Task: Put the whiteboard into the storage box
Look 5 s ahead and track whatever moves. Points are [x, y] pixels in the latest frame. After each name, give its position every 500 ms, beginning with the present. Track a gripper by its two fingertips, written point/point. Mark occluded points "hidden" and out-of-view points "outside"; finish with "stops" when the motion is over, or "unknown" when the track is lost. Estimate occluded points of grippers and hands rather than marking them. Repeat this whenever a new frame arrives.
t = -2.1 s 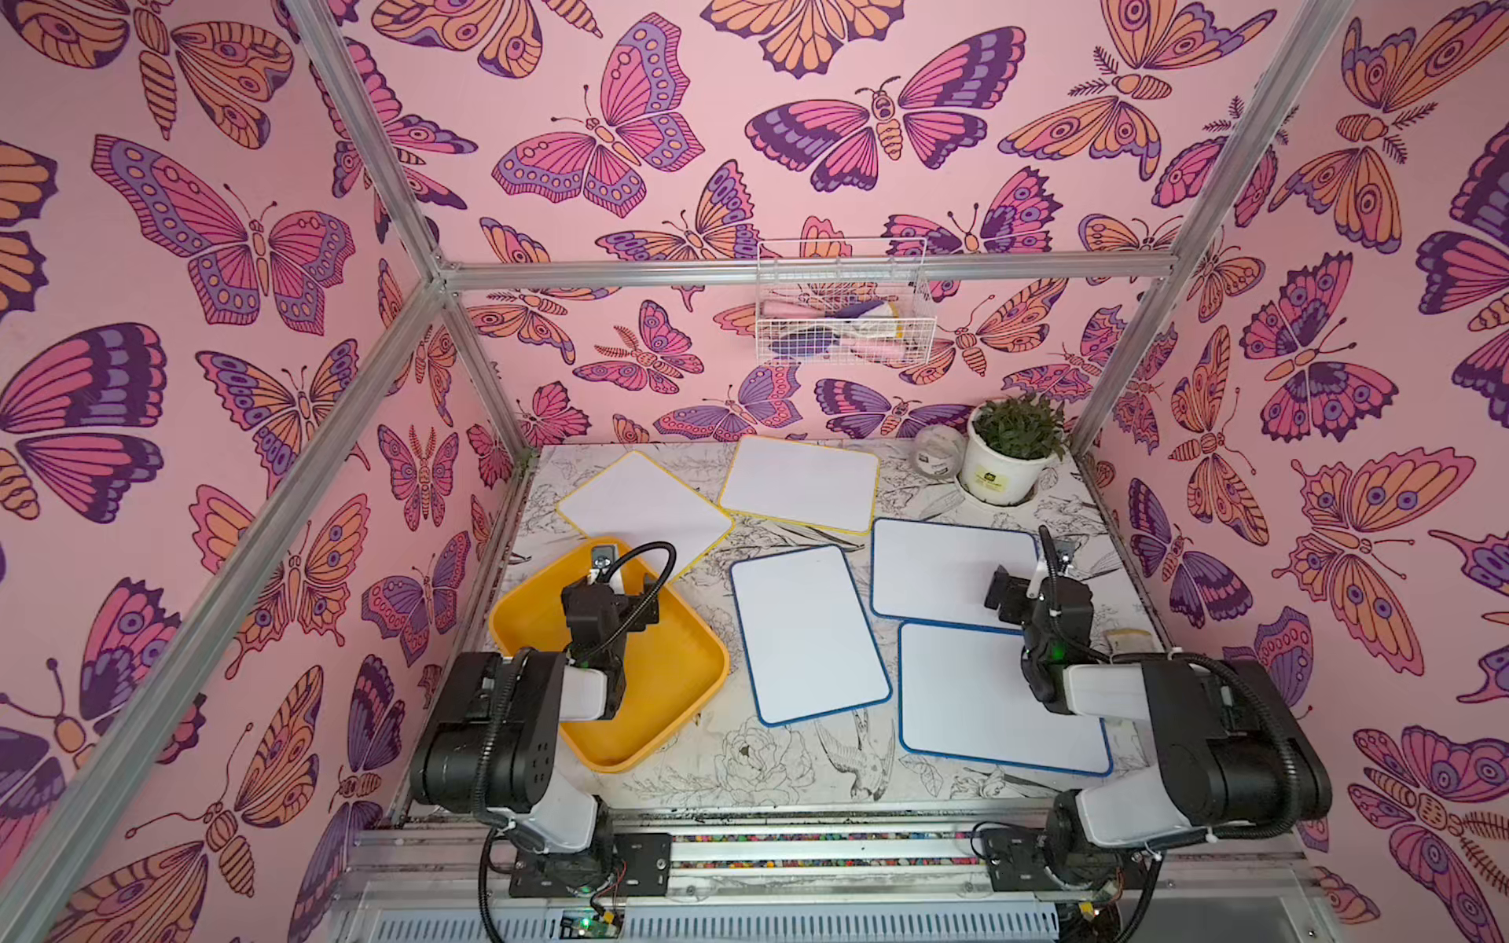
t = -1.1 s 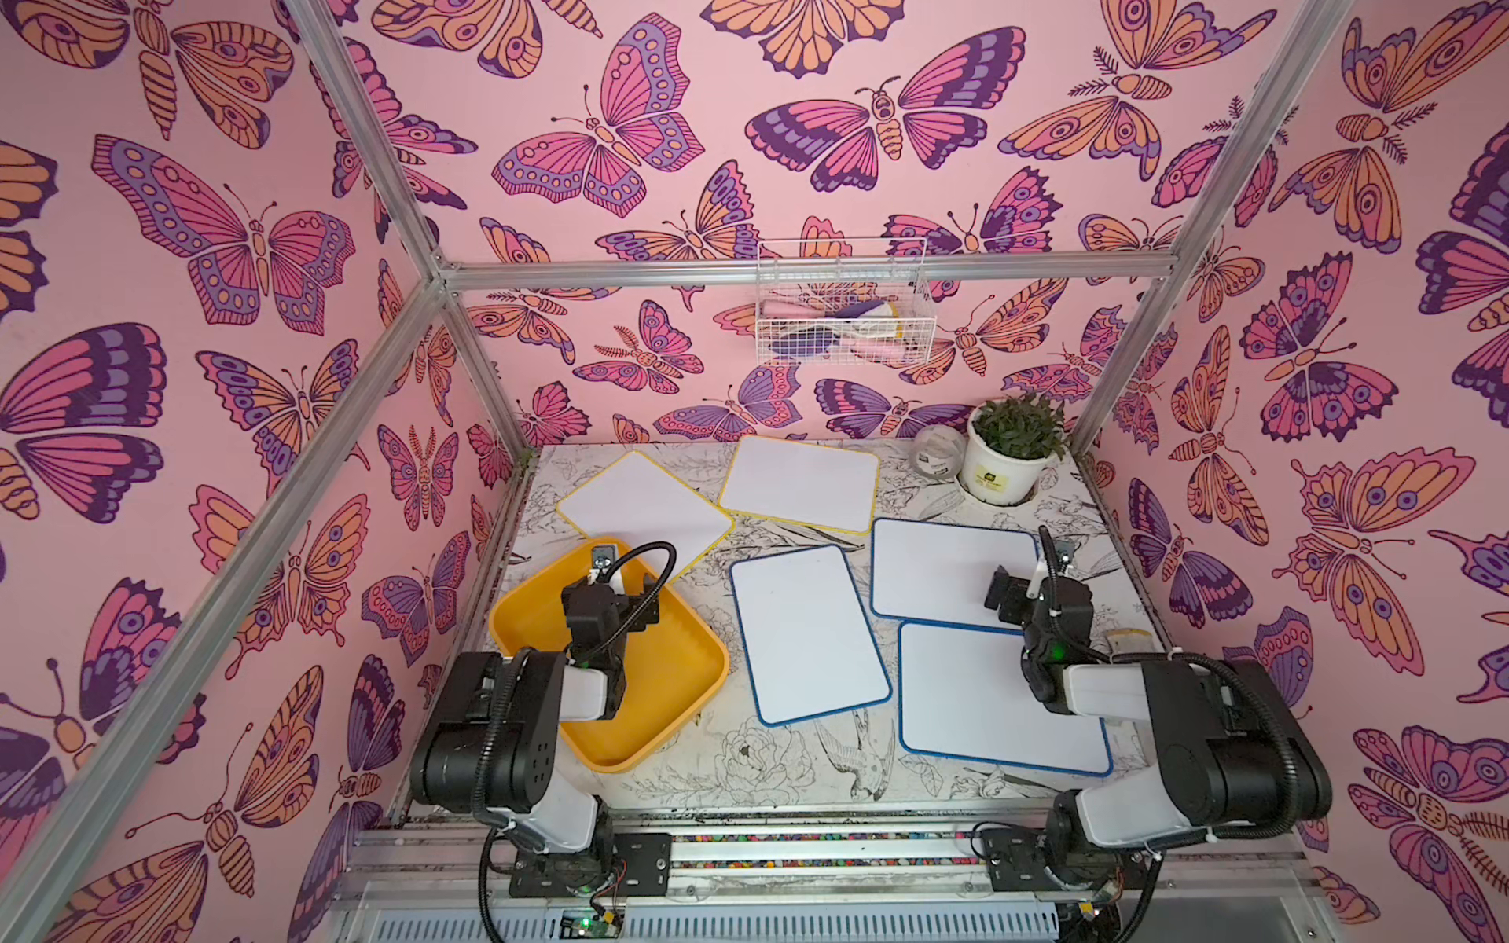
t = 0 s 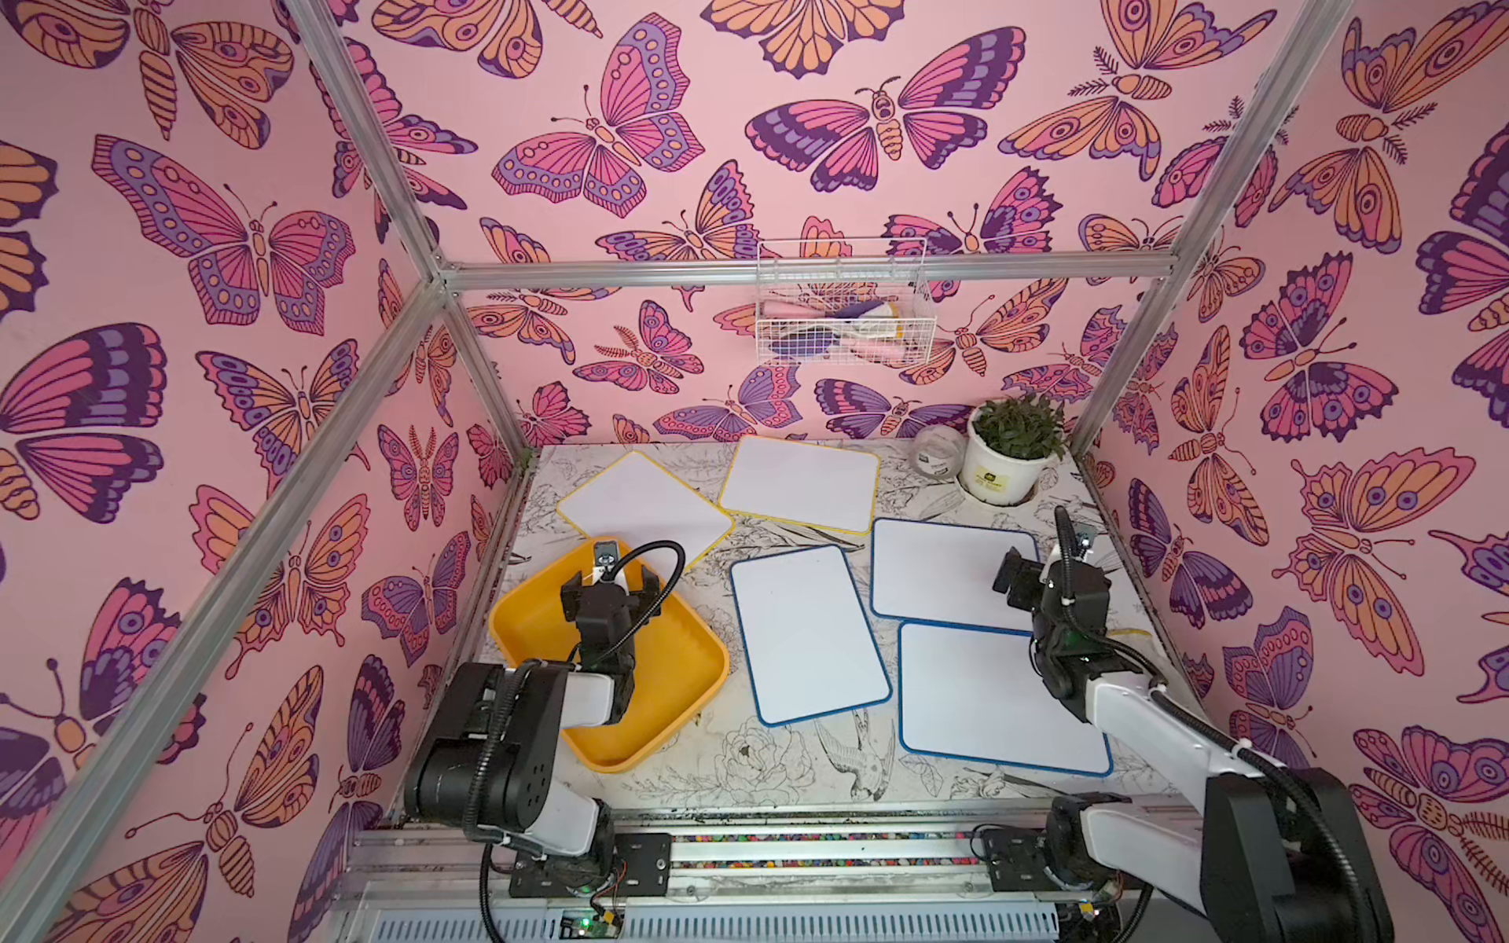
robot's left gripper: [580, 574]/[639, 568] [584, 526]/[648, 522] [669, 526]/[733, 528] [738, 604]/[798, 602] [742, 622]/[799, 607] [732, 622]/[786, 603] [731, 630]/[783, 611] stops
robot's right gripper: [1014, 550]/[1078, 567] [1000, 540]/[1062, 560] [890, 568]/[949, 574] [864, 597]/[919, 608] [854, 617]/[906, 629] [847, 615]/[899, 624] [831, 613]/[884, 614] [820, 613]/[871, 617] [812, 604]/[861, 616] [822, 593]/[862, 620] [829, 582]/[861, 615]

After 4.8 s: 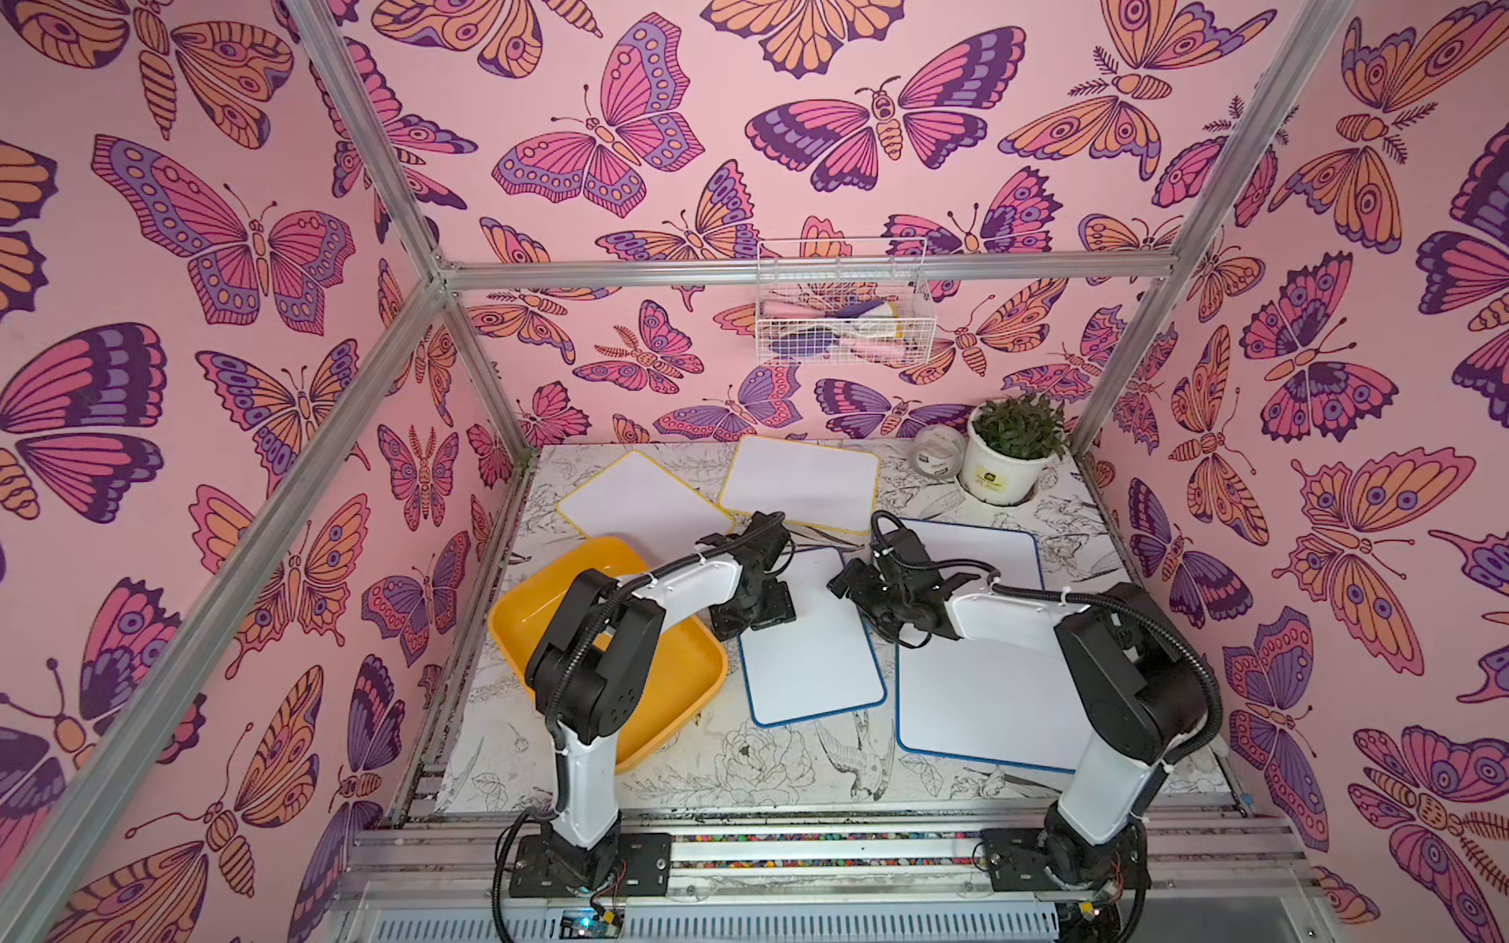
robot's left gripper: [739, 634]/[785, 620] [739, 634]/[785, 618] [753, 611]/[797, 595] [756, 604]/[799, 587] [755, 605]/[798, 587] [756, 607]/[799, 593] [753, 605]/[796, 594] [759, 599]/[801, 586] [769, 601]/[809, 587] [774, 604]/[813, 588] [772, 613]/[811, 598]
robot's right gripper: [828, 586]/[862, 618] [828, 585]/[862, 615] [832, 610]/[877, 629] [832, 616]/[880, 630] [834, 613]/[881, 631] [830, 612]/[878, 630] [842, 596]/[872, 633] [827, 606]/[841, 651] [840, 608]/[856, 650] [852, 599]/[864, 624] [863, 611]/[865, 615]

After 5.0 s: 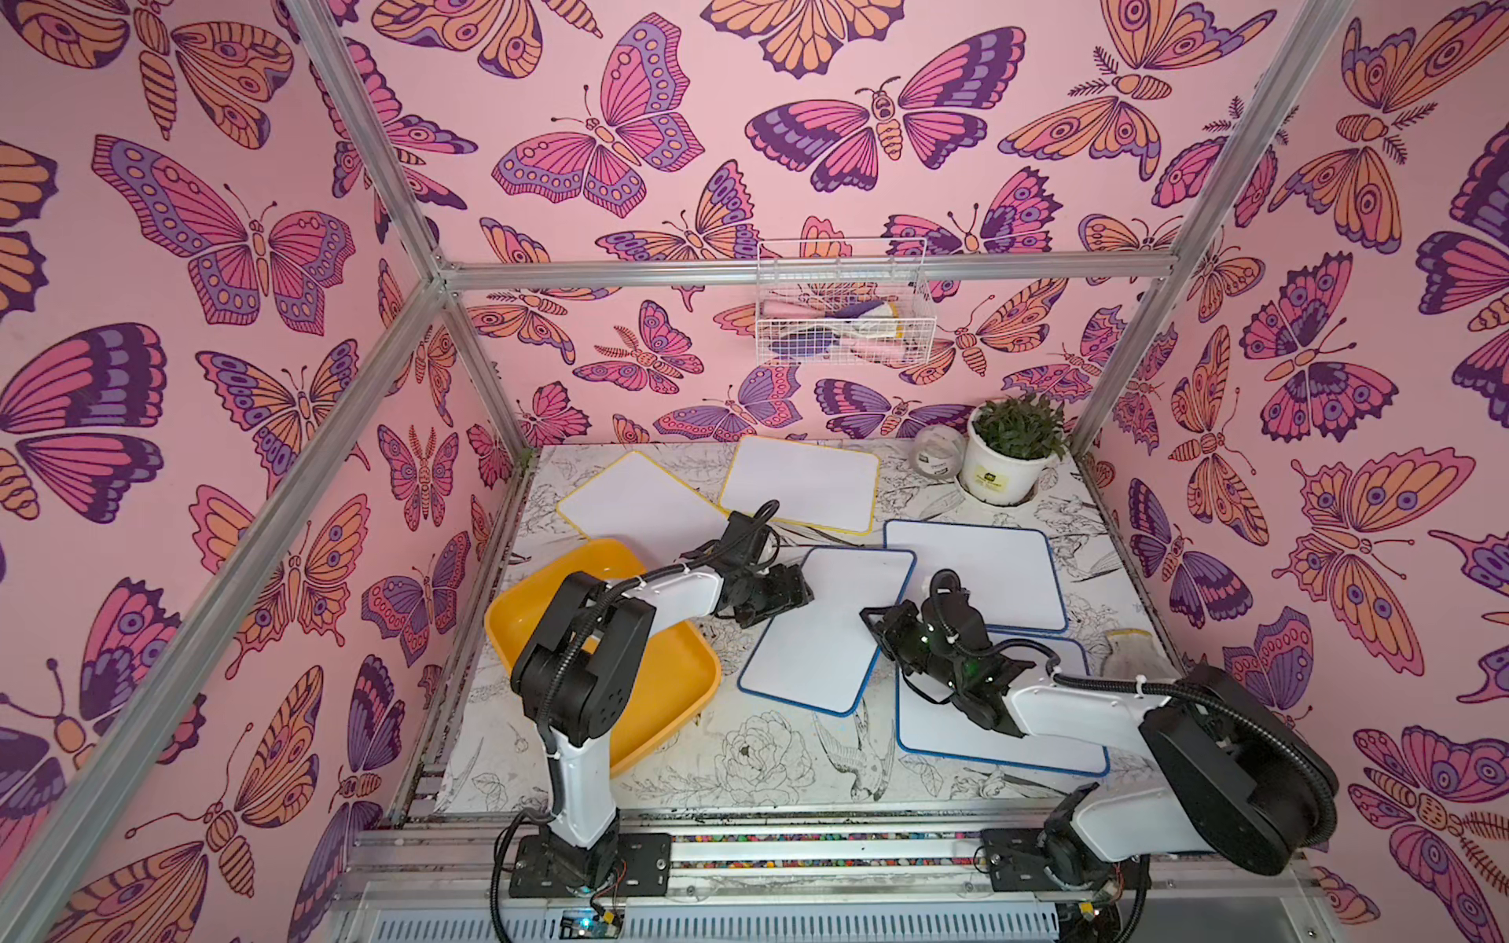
blue-framed whiteboard: [830, 627] [842, 620] [803, 570] [739, 562] [668, 605] [645, 626] [622, 647] [611, 659] stops
robot's left gripper: [772, 613]/[811, 598] [750, 618]/[794, 604] [696, 584]/[746, 573] [587, 592]/[638, 569] [539, 585]/[593, 558] [547, 564]/[601, 540] [547, 567]/[599, 542] [543, 579]/[593, 551] [535, 584]/[584, 548] [550, 589]/[594, 552] [562, 591]/[606, 557]
robot's right gripper: [863, 611]/[865, 615] [872, 602]/[874, 604] [861, 534]/[863, 535] [745, 531]/[749, 531] [665, 581]/[668, 581] [639, 602]/[642, 602] [622, 609]/[627, 610] [620, 610]/[644, 610] [625, 587]/[670, 577] [682, 571]/[718, 552] [696, 615]/[726, 597]

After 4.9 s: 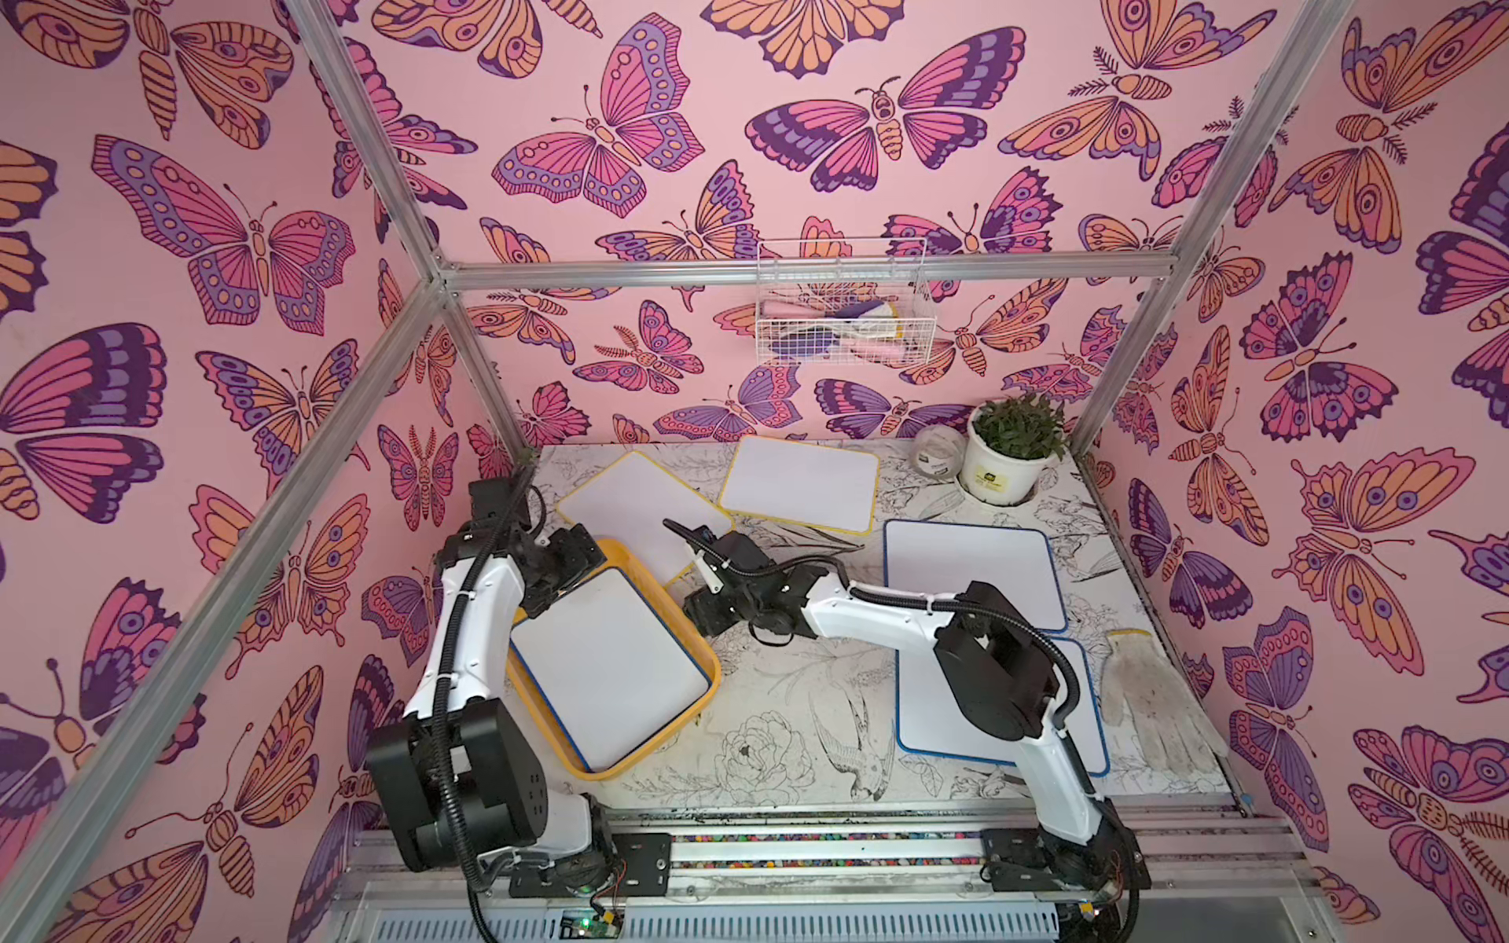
blue-framed whiteboard: [997, 695] [997, 695] [997, 695] [995, 695] [956, 689] [891, 678] [870, 677] stops
robot's left gripper: [556, 591]/[600, 556] [586, 590]/[631, 560] [650, 585]/[702, 574] [736, 617]/[790, 623] [711, 608]/[768, 611] [649, 599]/[707, 589] [723, 614]/[785, 620] [755, 642]/[815, 650] [761, 654]/[819, 658] stops
robot's right gripper: [685, 608]/[716, 589] [717, 605]/[747, 590] [851, 572]/[884, 574] [890, 638]/[923, 654] [839, 632]/[874, 648] [749, 621]/[784, 631] [866, 600]/[919, 619] [928, 642]/[987, 665] [927, 657]/[986, 680] [909, 647]/[965, 670] [902, 647]/[955, 671]

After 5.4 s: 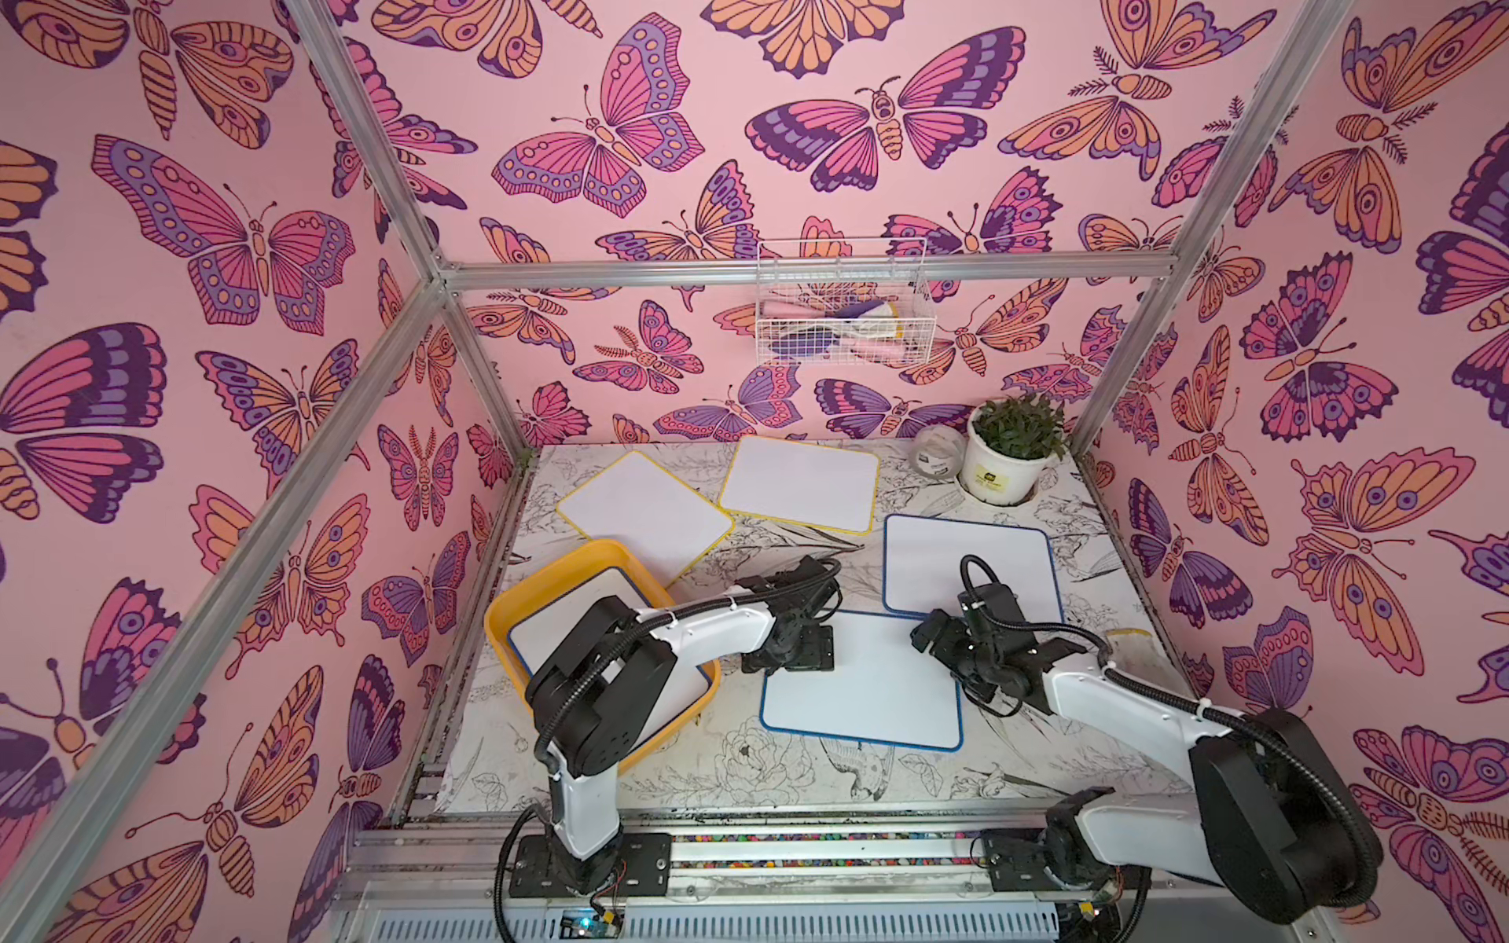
robot's left gripper: [768, 662]/[824, 660] [768, 662]/[824, 659] [768, 658]/[820, 647] [768, 650]/[819, 637] [785, 640]/[833, 626] [797, 645]/[842, 629] [797, 645]/[843, 629] [797, 645]/[843, 630] [782, 634]/[829, 622] stops
robot's right gripper: [911, 635]/[955, 671] [925, 626]/[956, 672] [930, 626]/[956, 675] [936, 623]/[956, 674] [936, 640]/[975, 681] [945, 660]/[998, 691] [944, 663]/[1000, 693] [934, 651]/[987, 681] [921, 638]/[965, 677] [933, 627]/[955, 677] [923, 639]/[935, 692]

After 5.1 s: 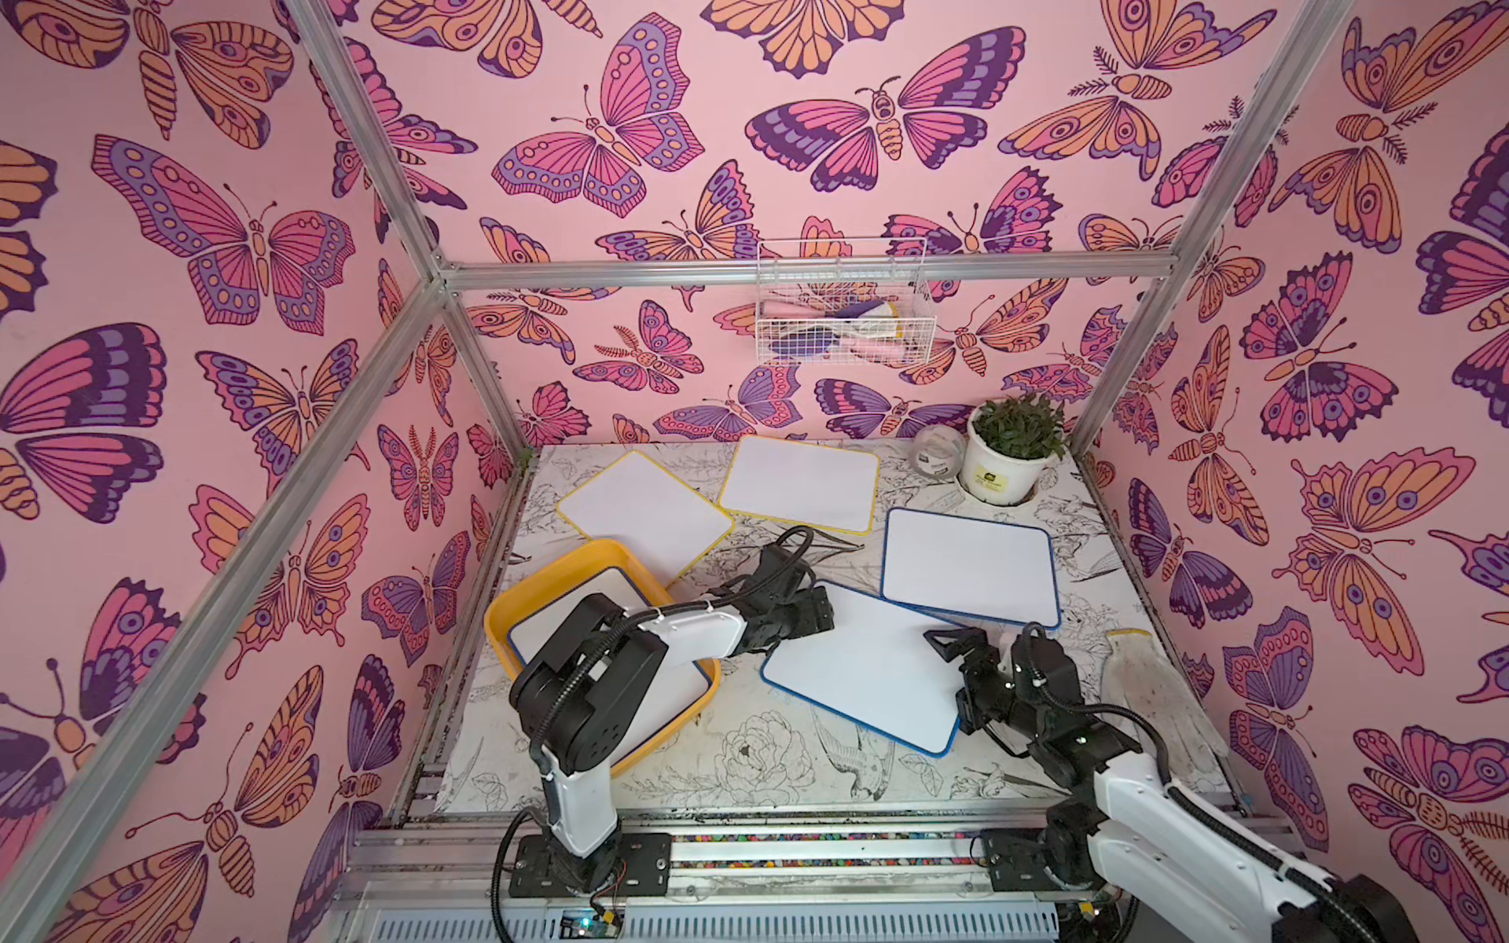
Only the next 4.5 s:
blue-framed whiteboard: [606, 665] [606, 665] [606, 665] [606, 665] [606, 665] [612, 666] [643, 672] [674, 679] [731, 670] [762, 662]
blue-framed whiteboard: [870, 667] [874, 661] [877, 651] [876, 643] [882, 607] [893, 576] [925, 558] [956, 540] [995, 534] [1003, 539]
yellow storage box: [601, 658] [601, 658] [601, 658] [601, 658] [601, 658] [608, 659] [639, 665] [671, 672] [730, 663] [762, 655]
robot's left gripper: [785, 628]/[831, 616] [786, 628]/[831, 616] [788, 627]/[833, 615] [775, 648]/[823, 634] [755, 612]/[805, 594] [692, 631]/[746, 615] [665, 684]/[719, 674] [747, 685]/[799, 682] [859, 615]/[909, 615] [860, 602]/[912, 604]
robot's right gripper: [926, 634]/[937, 686] [934, 635]/[941, 667] [939, 640]/[941, 646] [937, 640]/[938, 643] [951, 587]/[953, 589] [945, 561]/[947, 563] [952, 544]/[953, 547] [991, 526]/[992, 529] [1045, 537]/[1046, 541] [1055, 534]/[1057, 537]

